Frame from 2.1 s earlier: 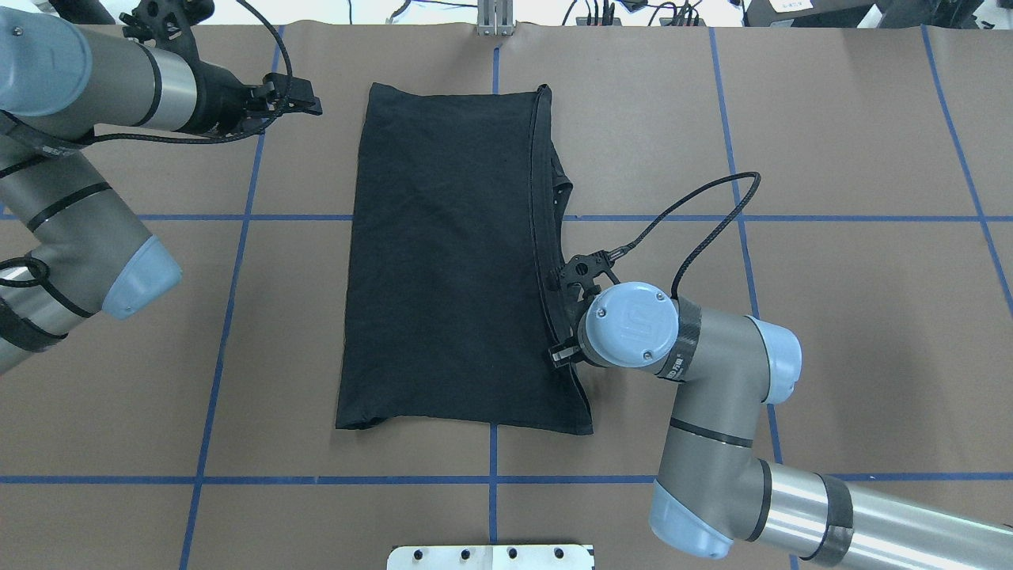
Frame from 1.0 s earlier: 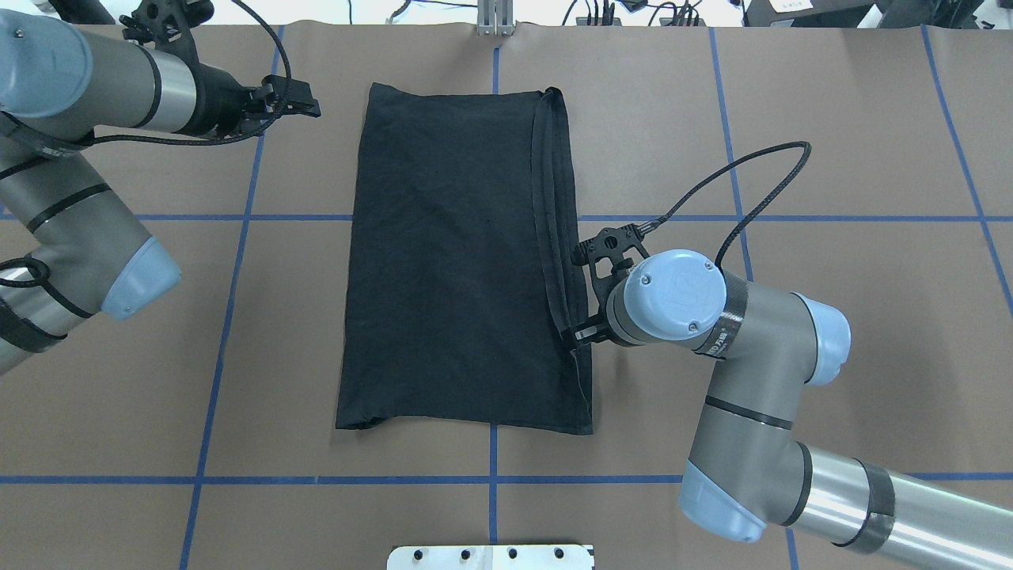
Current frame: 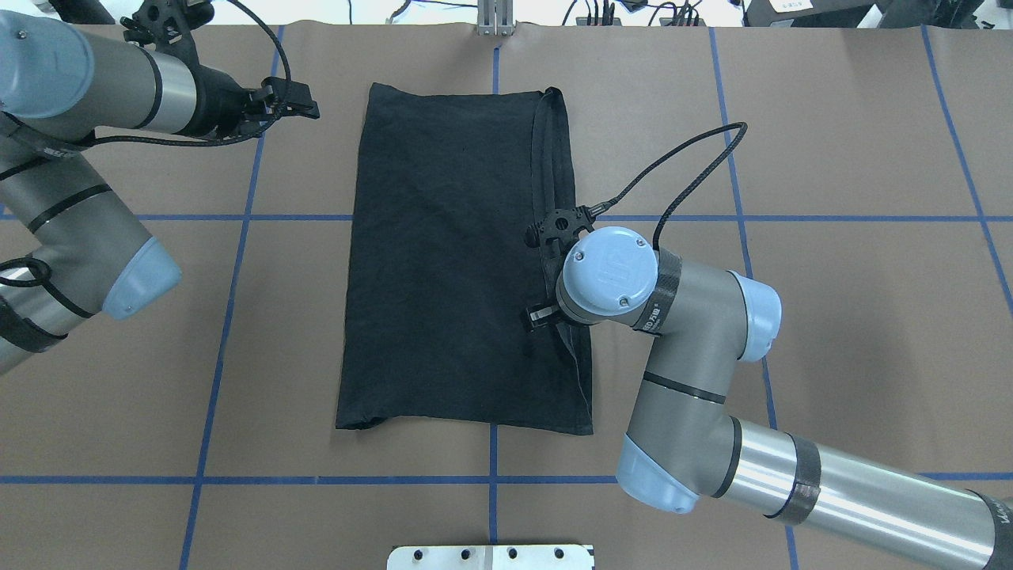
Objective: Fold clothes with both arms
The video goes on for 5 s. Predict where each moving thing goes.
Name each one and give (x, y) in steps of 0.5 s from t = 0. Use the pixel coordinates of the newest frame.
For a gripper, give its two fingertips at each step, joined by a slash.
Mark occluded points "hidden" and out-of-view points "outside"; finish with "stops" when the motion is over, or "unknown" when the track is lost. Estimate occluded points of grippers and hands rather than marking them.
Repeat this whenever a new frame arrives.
robot's left gripper: (263, 129)/(315, 111) (264, 129)/(317, 112) (265, 131)/(318, 114) (271, 137)/(324, 120) (273, 137)/(326, 120) stops
robot's right gripper: (548, 323)/(602, 302) (556, 333)/(609, 312) (557, 334)/(610, 313) (577, 315)/(629, 293) (598, 306)/(650, 283) (584, 290)/(638, 268) (551, 290)/(605, 267) (551, 302)/(603, 279) (560, 303)/(612, 281) (577, 295)/(629, 273) (588, 278)/(640, 257)

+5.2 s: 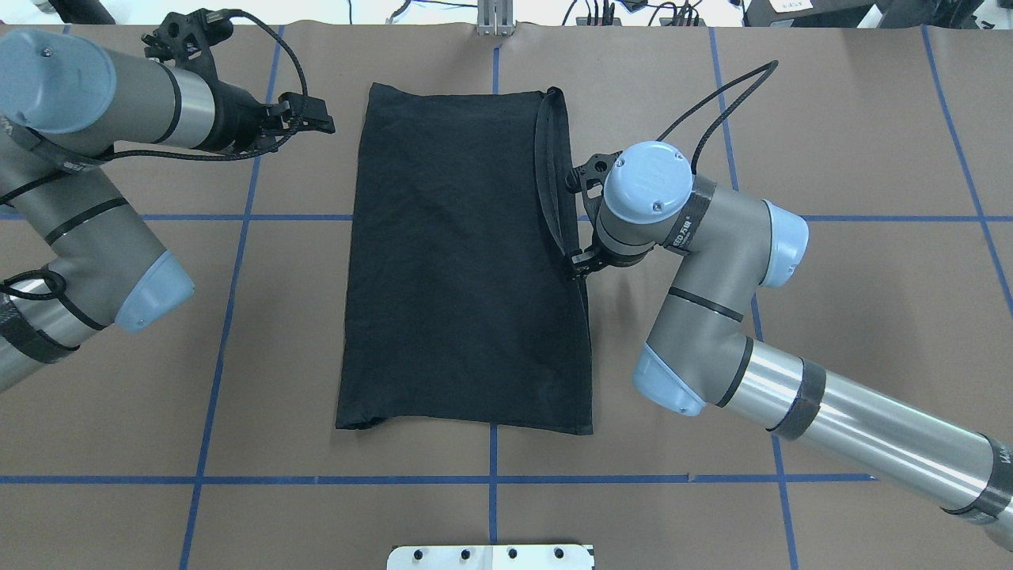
robot's left gripper: (278, 143)/(330, 126) (277, 144)/(329, 127) (277, 144)/(329, 127) (277, 144)/(329, 127) (278, 144)/(330, 127) (281, 146)/(333, 129) (283, 145)/(336, 129) (290, 153)/(342, 137) (292, 204)/(341, 182) (316, 306)/(360, 279) (311, 368)/(356, 342)
robot's right gripper: (584, 274)/(637, 254) (568, 253)/(621, 233) (543, 239)/(595, 219) (545, 231)/(595, 212) (562, 224)/(611, 206) (581, 219)/(631, 202) (569, 206)/(619, 190) (553, 202)/(608, 194) (547, 222)/(606, 229) (544, 244)/(605, 262) (536, 263)/(598, 282)

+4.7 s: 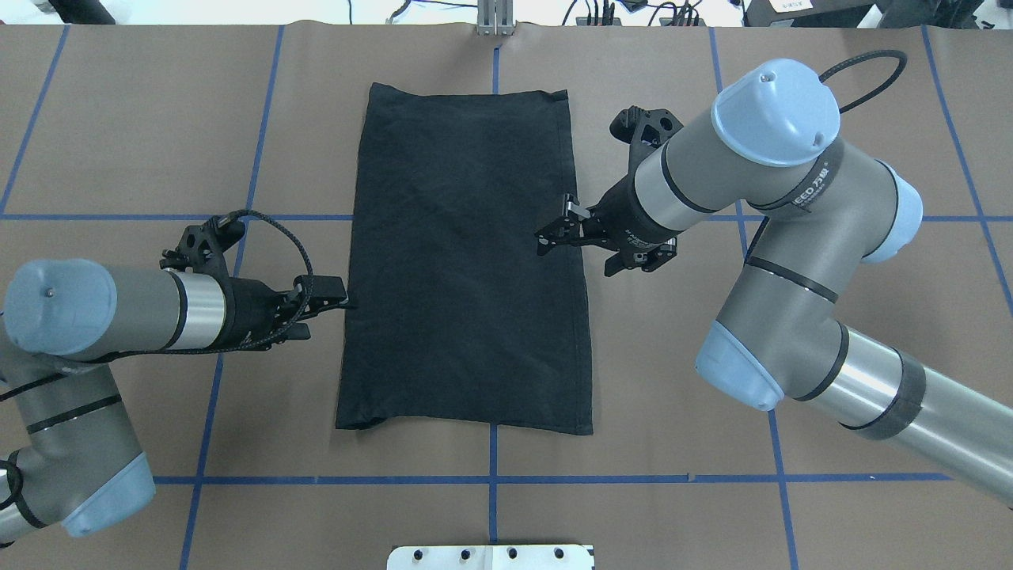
robot's left gripper: (310, 332)/(355, 305) (316, 384)/(361, 358) (328, 414)/(374, 390) (333, 429)/(379, 405) (346, 428)/(382, 410) (360, 423)/(375, 415) (354, 420)/(371, 411) (352, 415)/(369, 407) (362, 403)/(363, 402) (368, 401)/(370, 400) (371, 401)/(372, 400)
robot's right gripper: (541, 253)/(602, 272) (536, 264)/(598, 283) (541, 268)/(603, 287) (541, 269)/(604, 287) (542, 268)/(604, 286) (545, 269)/(606, 287) (547, 270)/(607, 288) (547, 272)/(608, 290) (541, 285)/(601, 306) (522, 323)/(581, 350) (533, 362)/(590, 385)

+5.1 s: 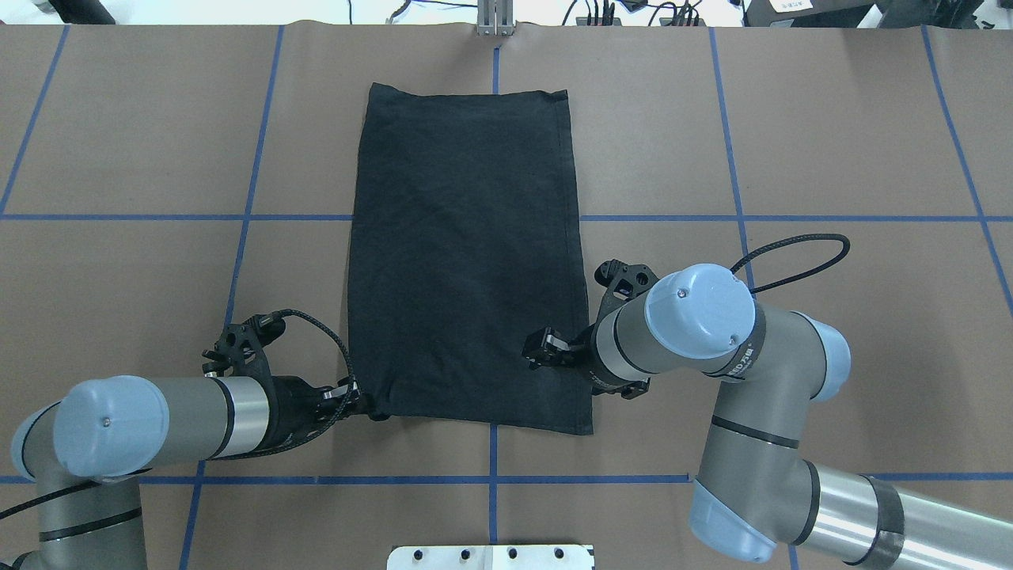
robot's right gripper: (535, 364)/(592, 387) (541, 382)/(598, 403) (542, 391)/(599, 412) (541, 396)/(597, 416) (539, 399)/(594, 418) (541, 402)/(588, 418) (545, 404)/(580, 417) (554, 407)/(569, 412) (559, 408)/(561, 409) (556, 414)/(557, 414) (566, 456)/(567, 456)

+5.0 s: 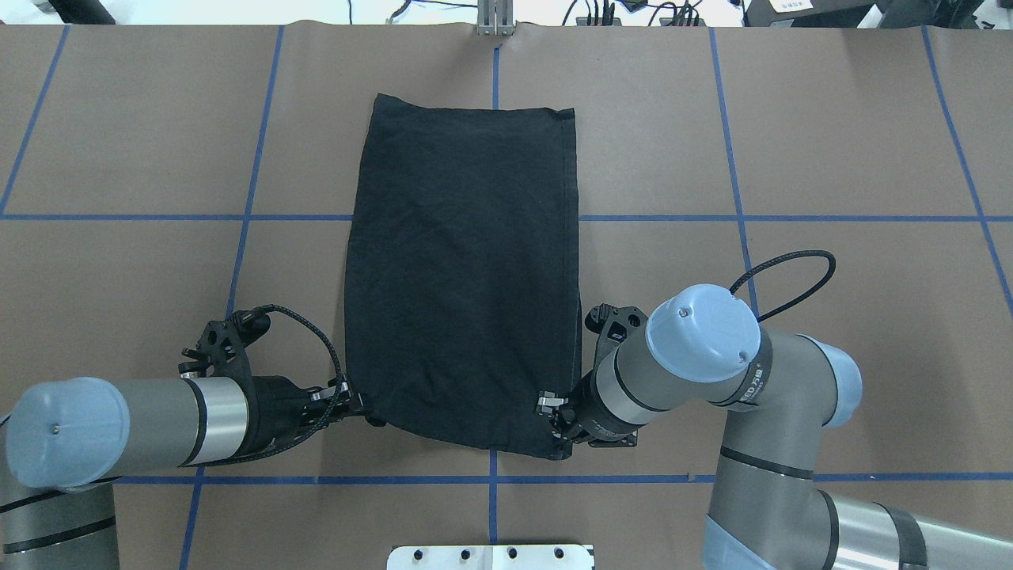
black garment: (465, 277) (463, 320) (460, 363) (458, 388) (459, 353) (458, 319) (455, 302) (455, 294) (454, 286) stops
robot's left gripper: (368, 408)/(370, 408) (379, 488)/(381, 487) (372, 543)/(373, 542) (369, 547)/(371, 546) (376, 446)/(378, 445) (363, 340)/(364, 339) (329, 274)/(330, 273) (361, 235)/(362, 233) (347, 203)/(348, 201) stops
robot's right gripper: (564, 452)/(564, 452) (592, 482)/(592, 482) (601, 519)/(601, 519) (602, 488)/(602, 489) (603, 402)/(604, 402) (601, 331)/(601, 332) (582, 257)/(583, 257) (564, 219)/(565, 219) (560, 201)/(561, 201) (565, 197)/(566, 197) (568, 195)/(569, 195)

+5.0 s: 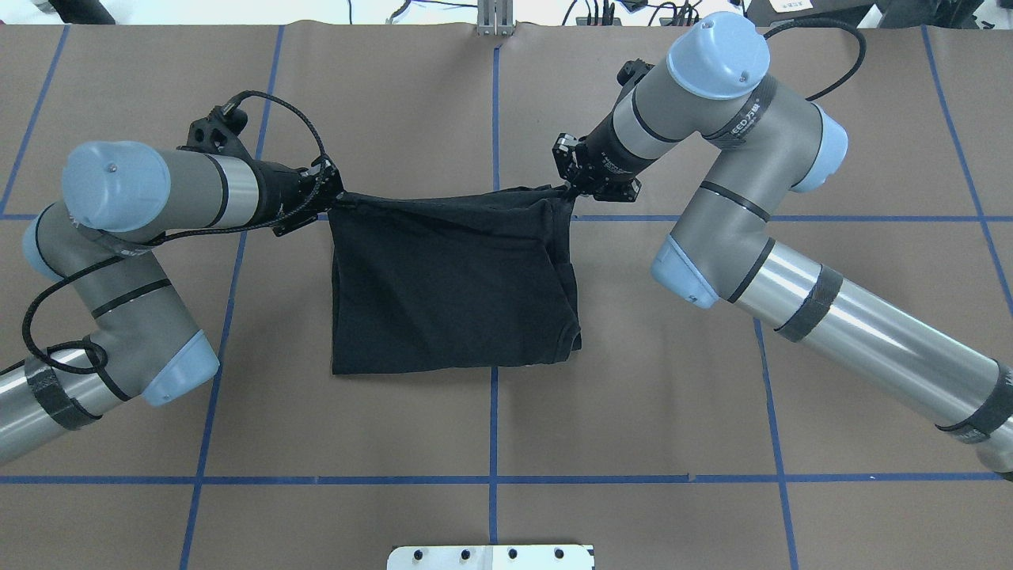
robot's left gripper: (345, 199)/(346, 197) (342, 197)/(344, 196) (349, 186)/(351, 184) (327, 189)/(355, 157) (315, 182)/(352, 140) stops
robot's right gripper: (568, 195)/(569, 195) (569, 195)/(570, 195) (561, 190)/(577, 200) (548, 177)/(596, 207) (535, 180)/(586, 210) (529, 196)/(583, 212) (525, 230)/(576, 224) (526, 245)/(561, 237) (530, 251)/(561, 242) (528, 260)/(553, 253) (529, 266)/(542, 262)

